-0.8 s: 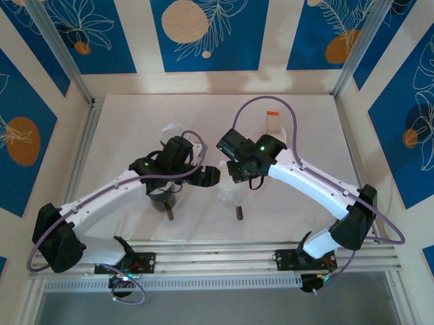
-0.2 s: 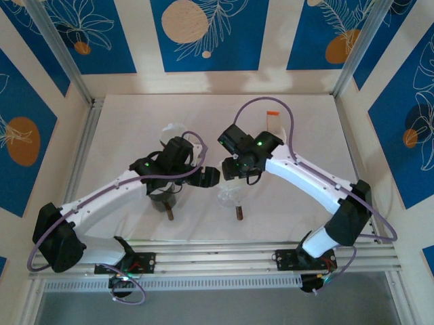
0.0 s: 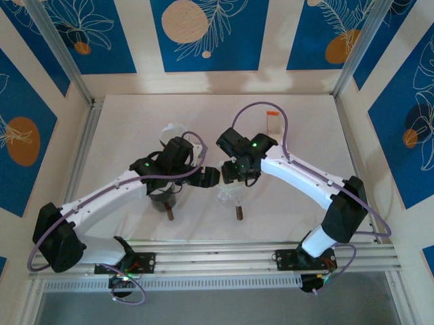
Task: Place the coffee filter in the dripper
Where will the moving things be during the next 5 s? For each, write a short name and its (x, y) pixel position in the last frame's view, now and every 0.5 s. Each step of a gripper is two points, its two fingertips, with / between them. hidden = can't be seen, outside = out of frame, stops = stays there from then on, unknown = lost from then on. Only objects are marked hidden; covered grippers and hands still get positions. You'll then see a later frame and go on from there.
dark carafe with dripper and filter: (159, 189) (159, 189) (159, 189) (159, 189) (159, 189) (159, 189) (159, 189) (159, 189) (170, 187) (178, 186) (180, 186)
robot's left gripper: (201, 175)/(218, 178) (201, 176)/(218, 178) (201, 176)/(218, 178) (201, 176)/(218, 179) (199, 172)/(219, 175) (145, 154)/(168, 150) (124, 181)/(130, 176) (139, 198)/(140, 198) (154, 197)/(154, 197) (167, 198)/(167, 198) (120, 172)/(139, 158)
robot's right gripper: (230, 177)/(246, 174) (229, 182)/(245, 178) (232, 178)/(248, 175) (241, 178)/(258, 176) (242, 167)/(260, 166) (252, 163)/(270, 162) (253, 161)/(270, 160) (256, 162)/(273, 161) (256, 163)/(273, 163) (255, 164)/(272, 163) (256, 159)/(281, 159)

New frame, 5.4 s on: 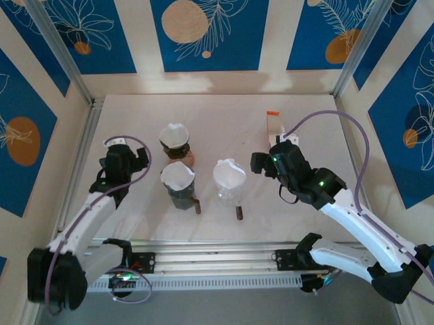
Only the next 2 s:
robot's left gripper: (113, 158)/(138, 151) (120, 159)/(144, 158) (124, 155)/(148, 154) stops
robot's right gripper: (258, 156)/(286, 158) (278, 152)/(304, 158) (286, 154)/(310, 159) (277, 153)/(299, 154) (276, 149)/(298, 150)

